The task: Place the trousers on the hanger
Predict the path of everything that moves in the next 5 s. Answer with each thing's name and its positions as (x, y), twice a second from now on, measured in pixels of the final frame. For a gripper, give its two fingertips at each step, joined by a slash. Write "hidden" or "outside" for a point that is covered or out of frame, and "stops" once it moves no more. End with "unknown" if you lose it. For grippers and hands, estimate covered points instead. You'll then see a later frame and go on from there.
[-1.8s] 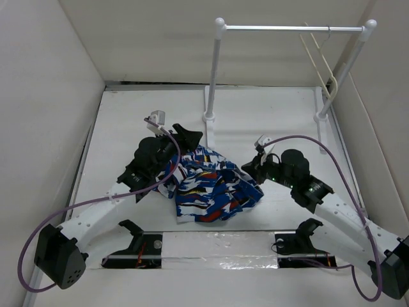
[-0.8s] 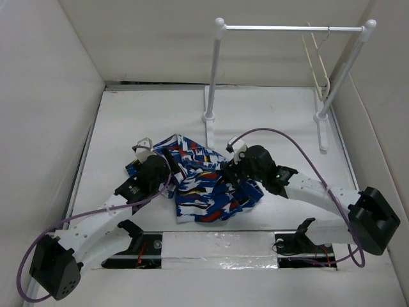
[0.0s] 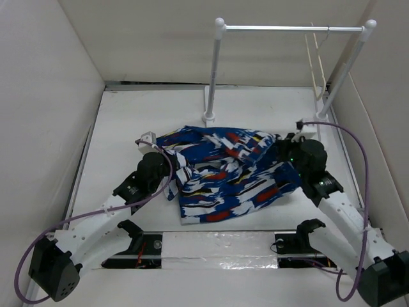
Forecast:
blue patterned trousers: (227, 173) (235, 176) (237, 176) (236, 175) (236, 175) (236, 175) (236, 175) (236, 175) (235, 174) (226, 174) (218, 173)
robot's left gripper: (173, 157)/(176, 156) (169, 167)/(171, 166) (162, 151)/(165, 150) (150, 125)/(161, 117) (148, 171)/(158, 164) (161, 168)/(164, 167) (152, 150)/(157, 147) (159, 168)/(165, 164) (156, 163)/(158, 162) (85, 125)/(87, 122) (96, 138)/(105, 130)
robot's right gripper: (278, 141)/(278, 141) (293, 157)/(305, 160) (257, 165)/(263, 163) (257, 166)/(268, 164) (259, 165)/(262, 164) (257, 166)/(261, 165) (255, 166)/(260, 164) (255, 167)/(259, 165) (253, 167)/(258, 165) (255, 165)/(260, 163) (260, 165)/(260, 165)

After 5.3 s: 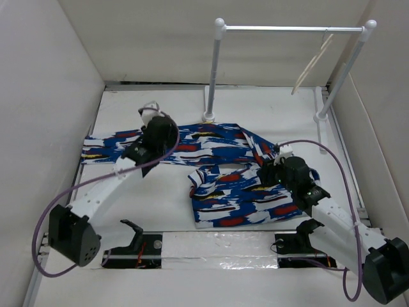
blue patterned trousers: (216, 173) (216, 173) (216, 173) (216, 173) (216, 173) (217, 173) (219, 170) (215, 171) (214, 170) (213, 168) (209, 162)
robot's left gripper: (164, 138)/(175, 133) (181, 174)/(193, 170) (181, 174)/(192, 172) (182, 169)/(193, 168) (186, 174)/(197, 173) (189, 171)/(191, 171) (141, 155)/(143, 154) (98, 166)/(100, 165) (99, 164)/(102, 162) (97, 161)/(99, 160) (95, 163)/(97, 161)
robot's right gripper: (257, 171)/(266, 169) (262, 177)/(273, 176) (264, 176)/(273, 176) (266, 175)/(273, 175) (268, 174)/(270, 174) (274, 164)/(274, 164) (304, 129)/(304, 129) (306, 118)/(311, 120) (288, 150)/(291, 151) (262, 163)/(264, 163) (259, 145)/(263, 146)

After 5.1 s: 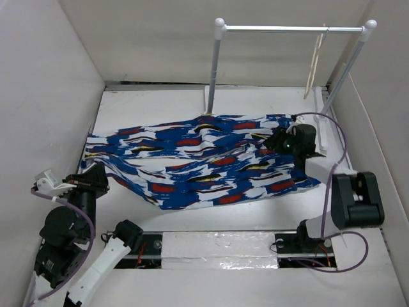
blue patterned trousers: (208, 161) (207, 161) (207, 161) (211, 165) (218, 171) (218, 165) (216, 155) (216, 147) (216, 142) (217, 139) (219, 139)
robot's left gripper: (100, 162)/(103, 160) (115, 159)/(117, 158) (110, 162)/(113, 161) (110, 162)/(112, 161) (101, 162)/(104, 161) (102, 146)/(105, 144) (95, 148)/(98, 146) (81, 156)/(82, 154) (76, 145)/(77, 143) (84, 139)/(87, 136) (86, 142)/(97, 130)
robot's right gripper: (264, 142)/(271, 144) (311, 174)/(311, 175) (310, 180)/(317, 188) (314, 182)/(314, 182) (339, 172)/(339, 172) (334, 145)/(334, 145) (328, 131)/(328, 131) (329, 130)/(329, 130) (323, 120)/(323, 120) (320, 113)/(320, 113) (308, 107)/(321, 119)

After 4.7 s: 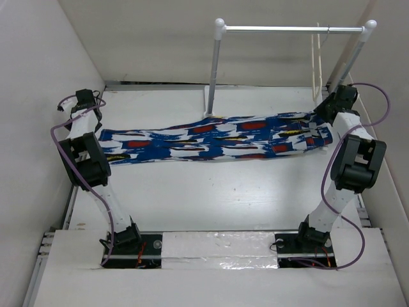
blue patterned trousers: (219, 139) (219, 139) (219, 139) (219, 139) (219, 139) (219, 138) (220, 146) (220, 160) (217, 161) (214, 161) (199, 159)
robot's left gripper: (84, 142)/(92, 134) (91, 149)/(102, 136) (114, 174)/(123, 159) (116, 164)/(121, 153) (118, 161)/(119, 159) (118, 160)/(119, 158) (108, 157)/(109, 155) (100, 170)/(104, 164) (128, 143)/(129, 142) (198, 153)/(200, 152) (194, 167)/(196, 166)
robot's right gripper: (317, 110)/(320, 114) (305, 111)/(317, 122) (285, 144)/(289, 146) (295, 150)/(303, 156) (299, 152)/(307, 160) (298, 146)/(299, 148) (301, 157)/(301, 157) (307, 163)/(315, 169) (322, 171)/(331, 184) (318, 166)/(319, 168) (286, 146)/(286, 146)

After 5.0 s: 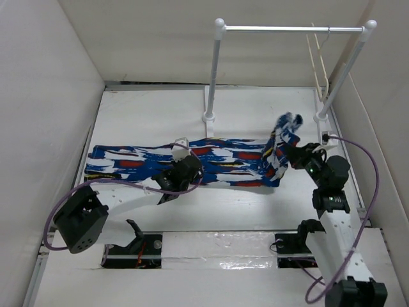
blue patterned trousers: (199, 159) (192, 160) (211, 155) (235, 163) (226, 166) (199, 178) (193, 182) stops
robot's left gripper: (194, 167)/(196, 166) (200, 183)/(202, 183) (222, 185)/(224, 185) (261, 200)/(265, 200) (186, 139)/(194, 136) (131, 138)/(140, 134) (151, 155)/(162, 150) (209, 173)/(214, 174) (229, 190)/(231, 190) (229, 200)/(231, 201) (229, 200)/(231, 200)
robot's right gripper: (286, 146)/(286, 146) (270, 134)/(270, 134) (292, 121)/(292, 121) (295, 118)/(295, 118) (244, 115)/(244, 115) (155, 145)/(161, 139) (189, 166)/(189, 166) (280, 112)/(280, 112) (320, 69)/(332, 69) (314, 75)/(330, 76) (318, 82)/(319, 82)

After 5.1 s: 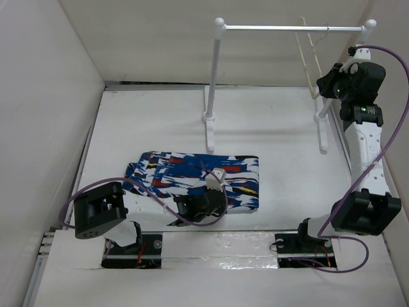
cream clothes hanger: (311, 58) (313, 51) (307, 82) (265, 142) (263, 146) (261, 148) (275, 145) (271, 170) (258, 177) stops
robot's left gripper: (228, 199)/(230, 200) (226, 189)/(236, 191) (236, 172)/(247, 174) (258, 151)/(268, 152) (265, 153)/(276, 153) (269, 156)/(276, 155) (265, 163)/(268, 163) (263, 184)/(265, 184) (254, 192)/(256, 191) stops
robot's right gripper: (319, 80)/(319, 80) (321, 75)/(321, 75) (314, 103)/(314, 103) (279, 153)/(279, 153) (276, 159)/(276, 159) (271, 162)/(272, 162) (264, 169)/(276, 167) (270, 168)/(270, 168) (261, 181)/(262, 181) (254, 181)/(259, 180) (253, 179)/(253, 179)

